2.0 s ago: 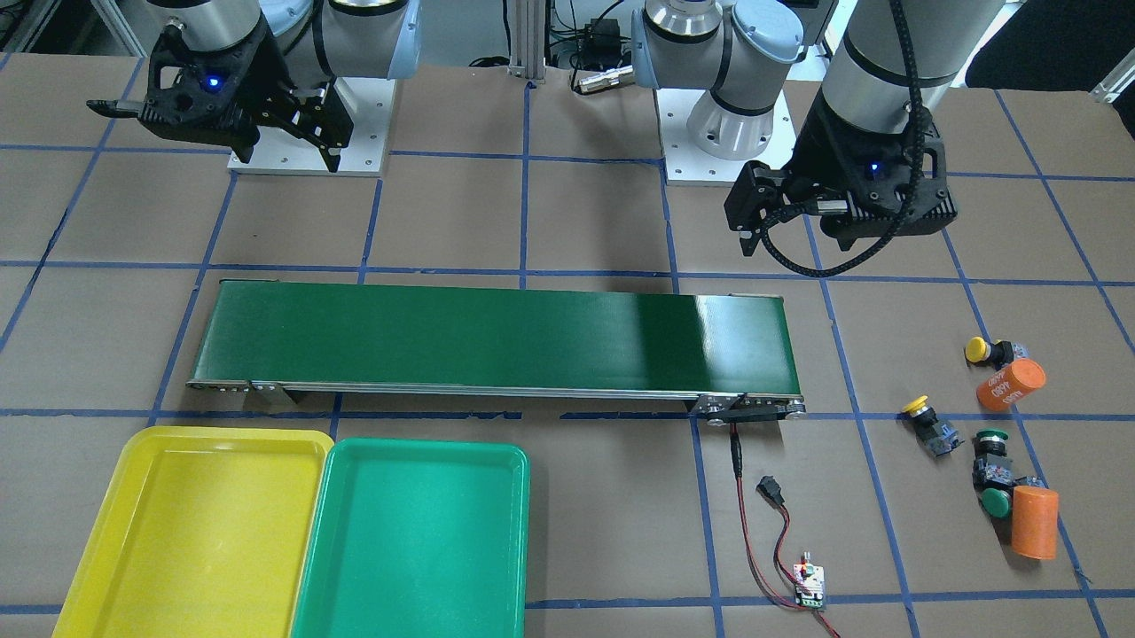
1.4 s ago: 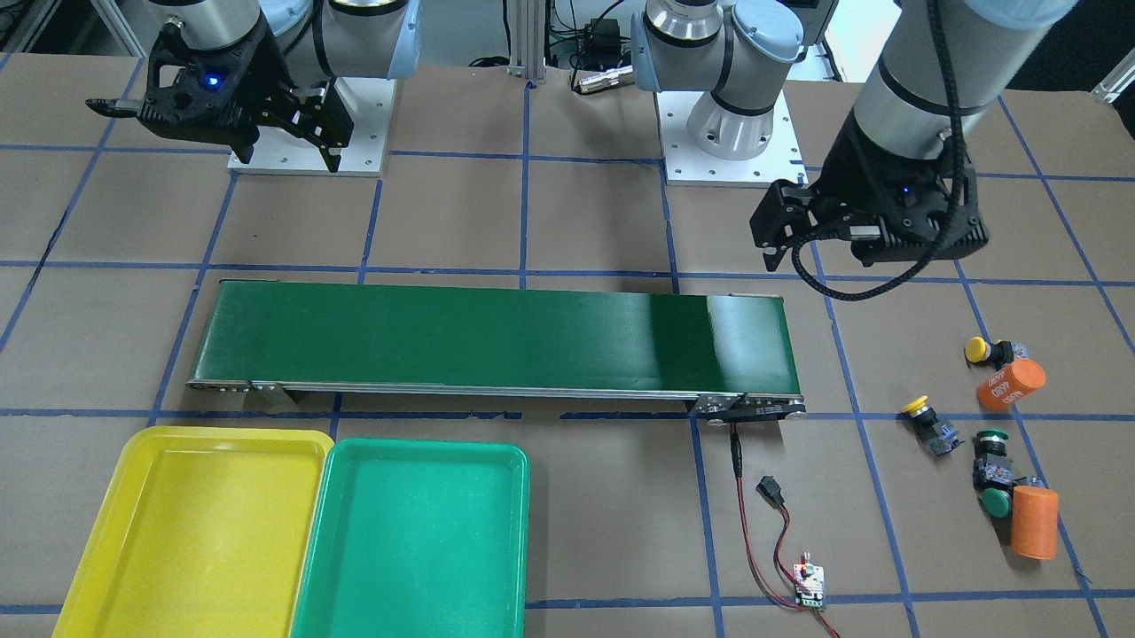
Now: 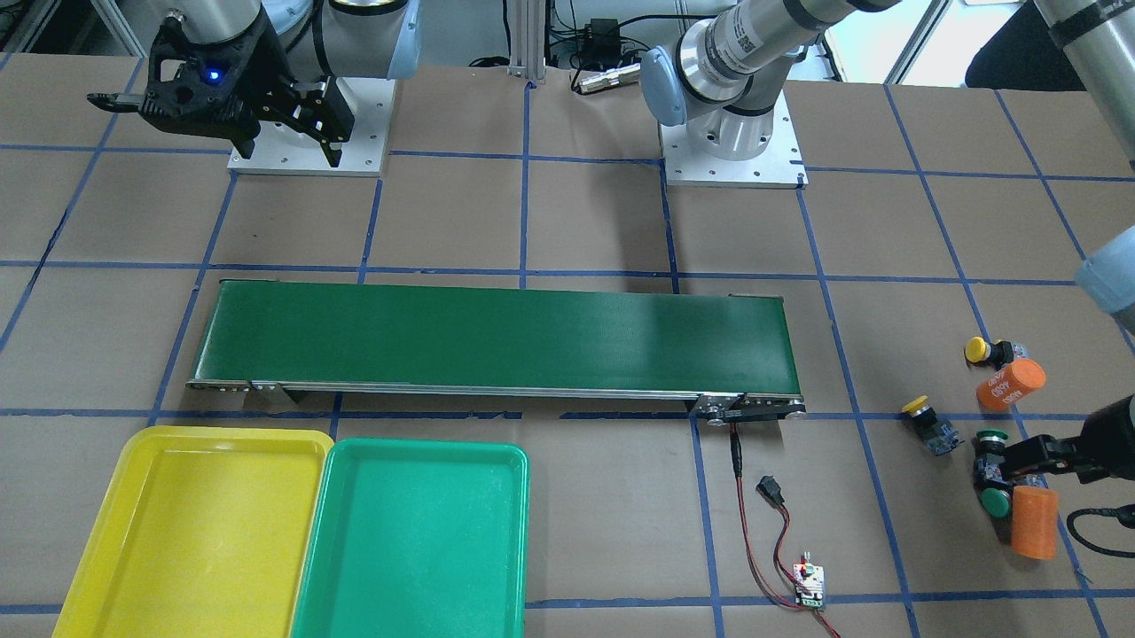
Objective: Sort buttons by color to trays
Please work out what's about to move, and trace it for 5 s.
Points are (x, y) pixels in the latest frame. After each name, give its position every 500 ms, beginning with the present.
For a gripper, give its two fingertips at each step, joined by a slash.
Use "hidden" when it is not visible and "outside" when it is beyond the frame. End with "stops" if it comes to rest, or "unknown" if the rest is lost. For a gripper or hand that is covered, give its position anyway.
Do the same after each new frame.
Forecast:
plain orange cylinder: (1034, 523) (1034, 523) (1032, 522) (1015, 511) (966, 462) (917, 413) (840, 373) (776, 342) (734, 325) (722, 325) (709, 326)
robot's left gripper: (1075, 475)/(1005, 473) (1072, 526)/(1005, 516) (1055, 529)/(1000, 521) (1029, 511)/(996, 509) (1015, 471)/(984, 474) (940, 403)/(908, 396) (847, 360)/(822, 332) (784, 338)/(769, 305) (739, 340)/(726, 309) (734, 349)/(709, 299) (833, 350)/(785, 299)

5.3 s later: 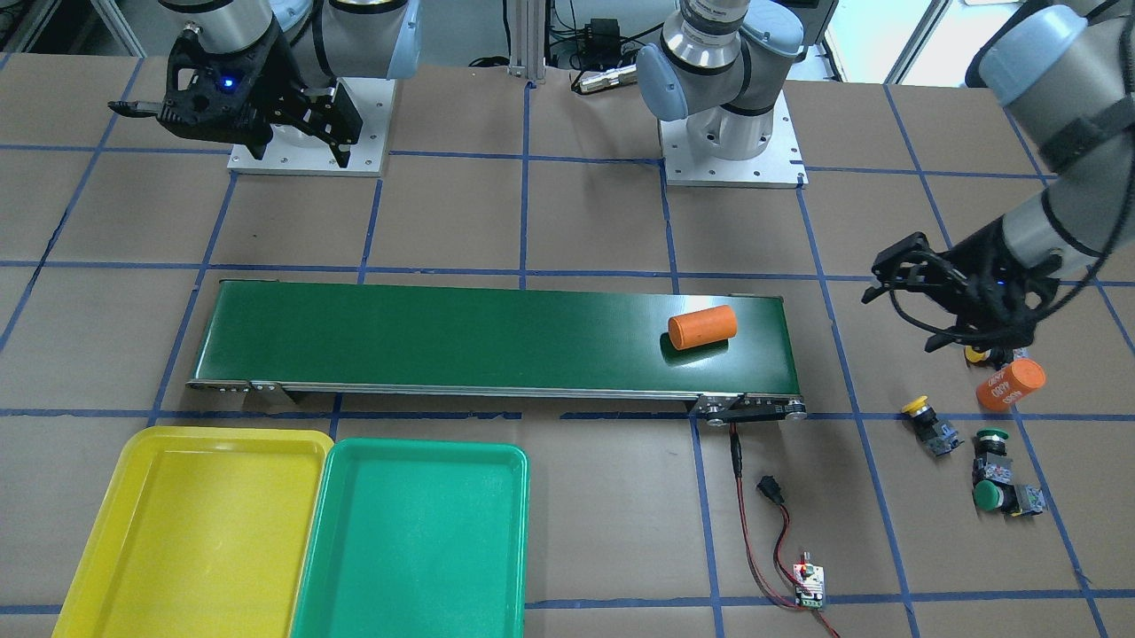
plain orange cylinder: (702, 326) (688, 326) (674, 326) (662, 326) (650, 326) (637, 326) (624, 326) (611, 325) (599, 325) (588, 324) (577, 324)
orange cylinder with white lettering: (1011, 385) (1011, 385) (1011, 385) (1011, 385) (1011, 385) (1011, 385) (1013, 383) (1017, 381) (1020, 378) (971, 359) (894, 335)
robot's left gripper: (931, 346)/(874, 302) (1058, 369)/(995, 340) (1117, 386)/(1055, 369) outside/(1075, 387) (1129, 397)/(1071, 390) (1120, 393)/(1065, 386) (1067, 382)/(1017, 374) (1045, 378)/(998, 371) (1029, 377)/(1003, 373) (1019, 358)/(990, 354) (883, 317)/(850, 313)

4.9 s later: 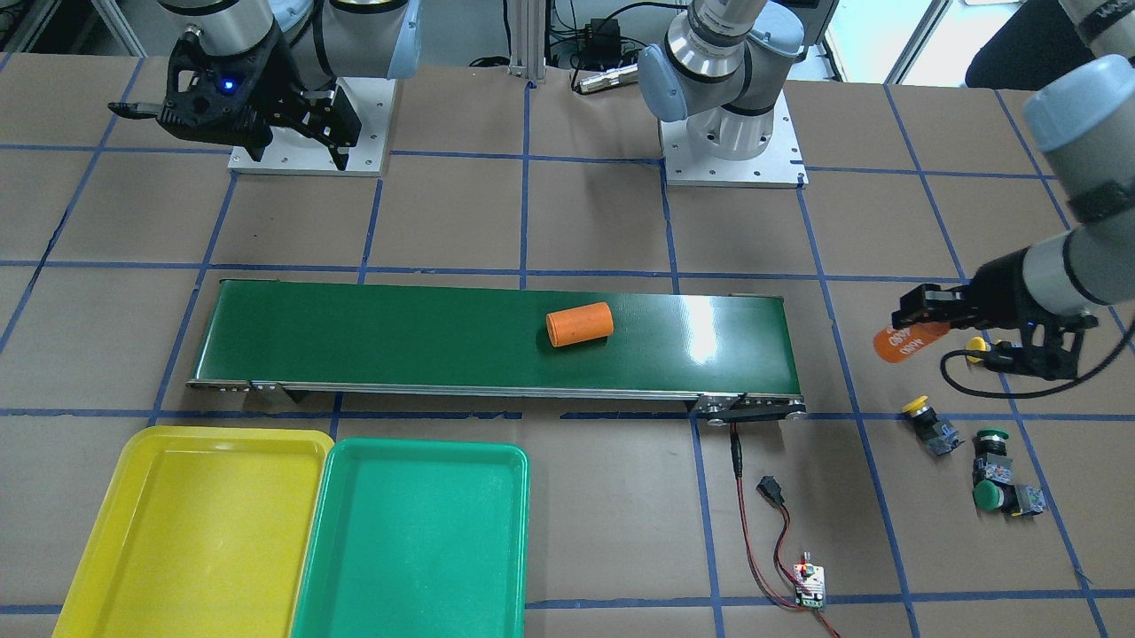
plain orange cylinder: (580, 324) (569, 323) (559, 323) (544, 323) (529, 323) (517, 323) (504, 323) (492, 323) (480, 321) (468, 321) (457, 321)
orange cylinder with white lettering: (912, 337) (846, 329) (780, 322) (759, 324) (747, 328) (735, 328) (723, 328) (712, 328) (700, 327) (688, 326) (677, 326)
robot's left gripper: (923, 327)/(891, 323) (812, 307)/(778, 305) (780, 312)/(747, 311) (775, 317)/(742, 316) (815, 319)/(755, 318) (928, 326)/(866, 334) (1016, 362)/(965, 379) (1042, 398)/(999, 419) (1045, 421)/(1005, 444) (1032, 424)/(991, 443) (1026, 436)/(975, 438)
robot's right gripper: (342, 170)/(265, 162) (339, 170)/(262, 162) (338, 173)/(261, 165) (342, 137)/(265, 131) (348, 143)/(269, 139) (352, 162)/(275, 158) (357, 158)/(281, 156) (344, 159)/(268, 153) (331, 159)/(253, 151) stops

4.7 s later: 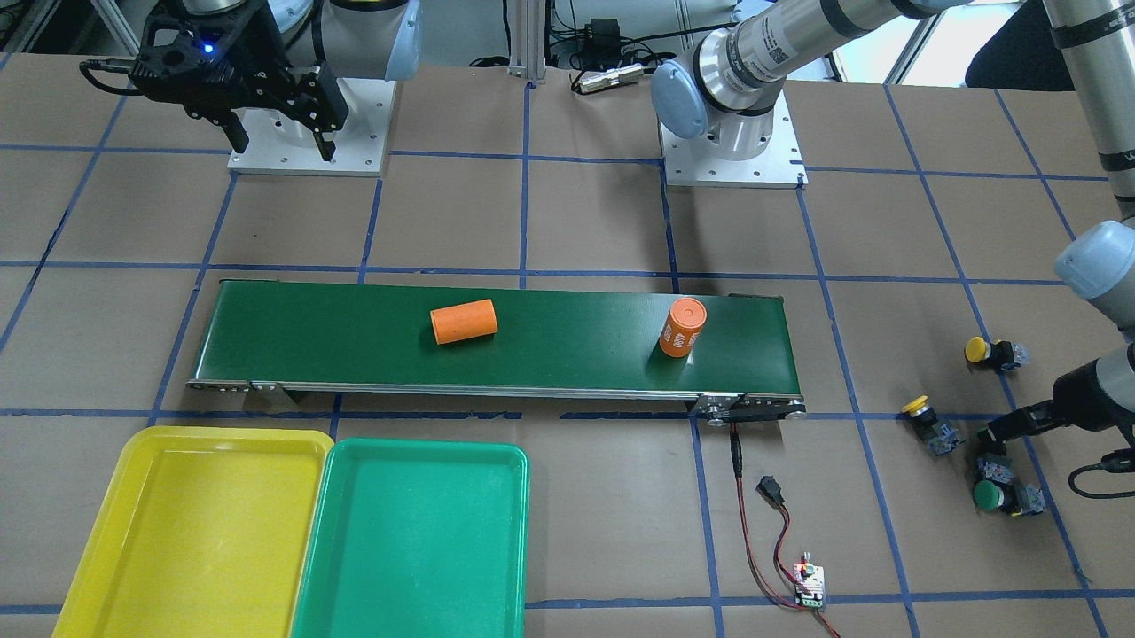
plain orange cylinder: (463, 321) (451, 321) (440, 321) (427, 320) (414, 319) (401, 319) (388, 319) (376, 319) (363, 319) (350, 318) (337, 317)
orange cylinder with white lettering: (683, 326) (671, 326) (660, 326) (647, 326) (634, 326) (621, 326) (608, 326) (597, 325) (585, 324) (572, 324) (559, 324)
green push button: (991, 461) (991, 461) (991, 461) (982, 440) (972, 414) (875, 378) (773, 349) (744, 350) (721, 351) (708, 350) (696, 349)
robot's left gripper: (1029, 430)/(982, 441) (1025, 440)/(972, 435) (1022, 447)/(968, 432) (1000, 446)/(974, 437) (991, 409)/(967, 402) (888, 349)/(864, 347) (762, 329)/(738, 331) (740, 330)/(712, 334) (792, 331)/(737, 340) (935, 383)/(880, 398) (1005, 452)/(958, 471)

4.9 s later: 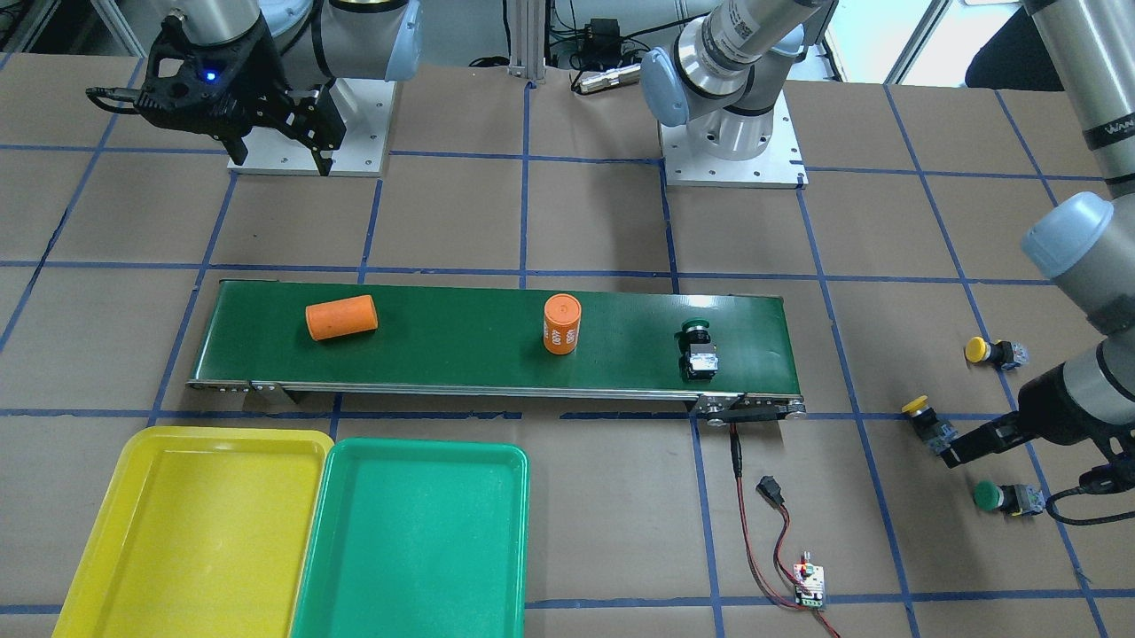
plain orange cylinder: (340, 317) (329, 317) (318, 316) (306, 315) (292, 315) (278, 314) (264, 314) (250, 313) (237, 312) (222, 312) (202, 311)
orange cylinder with white lettering: (562, 324) (551, 324) (539, 323) (528, 323) (514, 322) (499, 321) (485, 321) (472, 321) (459, 321) (445, 320) (430, 320)
green push button: (699, 349) (688, 349) (677, 348) (666, 347) (653, 347) (639, 347) (626, 347) (613, 347) (601, 346) (587, 345) (573, 344)
yellow push button: (933, 427) (933, 427) (933, 427) (933, 427) (933, 427) (933, 427) (934, 426) (938, 421) (943, 416) (913, 403) (822, 376)
robot's left gripper: (996, 442)/(946, 460) (1012, 472)/(967, 492) (999, 478)/(955, 499) (1002, 476)/(958, 499) (997, 474)/(954, 497) (990, 471)/(948, 496) (972, 453)/(929, 476) (948, 424)/(907, 442) (940, 427)/(925, 433) (938, 408)/(921, 414) (843, 382)/(820, 383)

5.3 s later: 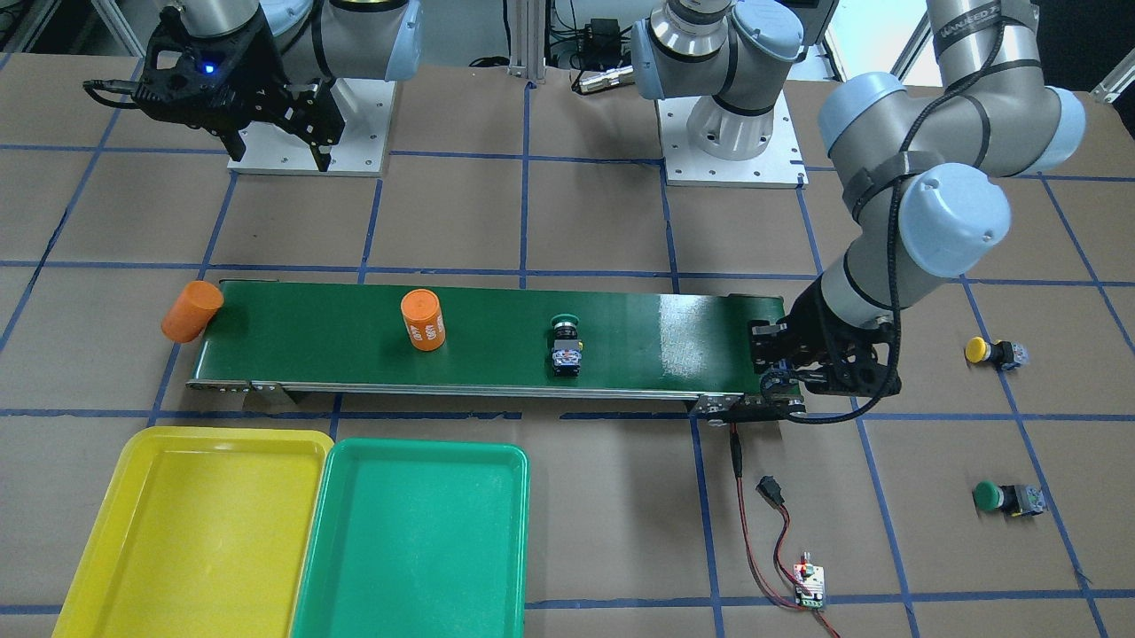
plain orange cylinder: (192, 310) (170, 334) (148, 358) (138, 369) stops
orange cylinder with white lettering: (422, 319) (410, 318) (399, 318) (385, 317) (369, 317) (354, 317) (338, 316) (323, 315) (308, 315) (296, 315) (284, 314)
green push button: (566, 344) (554, 344) (542, 344) (529, 343) (514, 343) (499, 342) (483, 342) (469, 342) (455, 342) (444, 342) (432, 342)
yellow push button: (771, 362) (743, 357) (715, 353) (698, 349) (691, 344) (680, 342) (663, 341) (648, 340) (635, 340) (623, 340) (612, 340)
robot's left gripper: (784, 370)/(761, 369) (730, 361)/(707, 361) (710, 360)/(687, 359) (709, 351)/(687, 349) (720, 349)/(674, 345) (812, 343)/(745, 338) (978, 352)/(918, 351) (1073, 453)/(1004, 430) (1112, 528)/(1041, 492) (1076, 532)/(1014, 496) (1066, 509)/(1009, 502)
robot's right gripper: (323, 172)/(245, 163) (323, 172)/(245, 163) (323, 173)/(245, 163) (323, 173)/(245, 163) (322, 173)/(244, 163) (319, 176)/(240, 166) (322, 177)/(243, 167) (328, 191)/(251, 182) (355, 222)/(278, 214) (411, 288)/(338, 280) (440, 333)/(372, 326)

